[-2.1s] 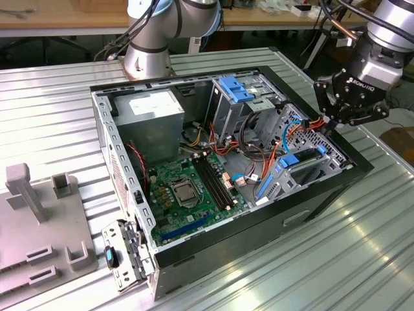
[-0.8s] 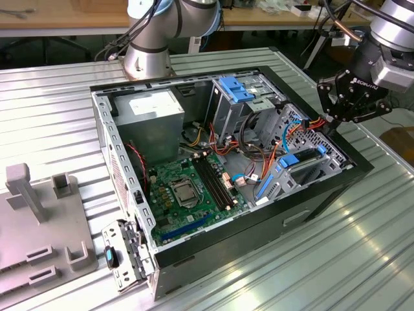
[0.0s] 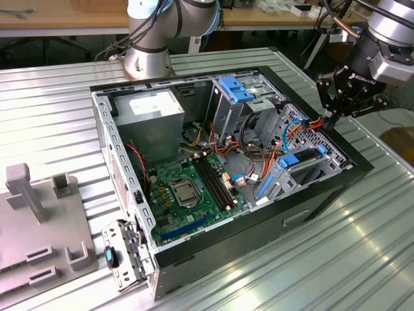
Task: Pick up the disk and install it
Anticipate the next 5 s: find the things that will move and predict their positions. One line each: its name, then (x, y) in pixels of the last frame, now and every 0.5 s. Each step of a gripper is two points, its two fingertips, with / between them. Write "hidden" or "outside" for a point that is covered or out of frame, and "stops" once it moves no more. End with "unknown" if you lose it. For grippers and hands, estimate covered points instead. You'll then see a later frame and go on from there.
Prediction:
gripper: (328, 122)/(328, 122) (327, 121)/(327, 121) (327, 121)/(327, 121) (326, 120)/(326, 120) (326, 119)/(326, 119) (326, 116)/(327, 116) (327, 113)/(327, 113) (327, 113)/(327, 113) (326, 113)/(329, 113) (321, 112)/(334, 112) (321, 113)/(333, 111)

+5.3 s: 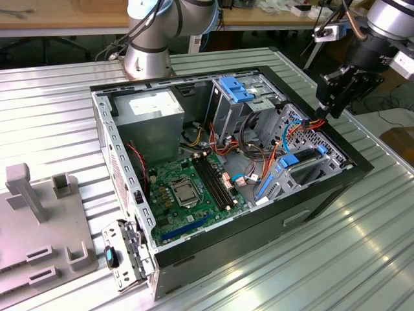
gripper: (320, 113)/(332, 111) (320, 115)/(331, 112) (320, 115)/(331, 112) (319, 115)/(331, 113) (319, 116)/(331, 113) (318, 117)/(329, 115) stops

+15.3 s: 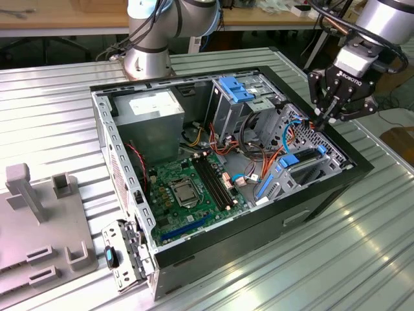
black SATA power connector with coloured wires: (317, 128) (318, 129) (318, 130) (319, 130) (320, 133) (321, 133) (320, 134) (315, 136) (314, 138) (313, 141) (312, 142)
gripper: (319, 122)/(322, 124) (319, 122)/(322, 124) (320, 123)/(323, 125) (322, 126)/(324, 128) (324, 129)/(327, 131) (324, 129)/(327, 131) (323, 130)/(326, 132) (320, 131)/(322, 133) (319, 134)/(321, 136) (318, 135)/(321, 137) (316, 137)/(319, 139)

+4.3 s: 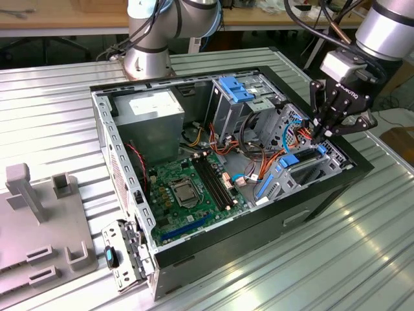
black SATA power connector with coloured wires: (314, 140) (312, 141) (311, 143) (310, 144) (309, 145) stops
gripper: (318, 134)/(321, 137) (317, 136)/(319, 139) (315, 137)/(318, 140) (315, 139)/(317, 142) stops

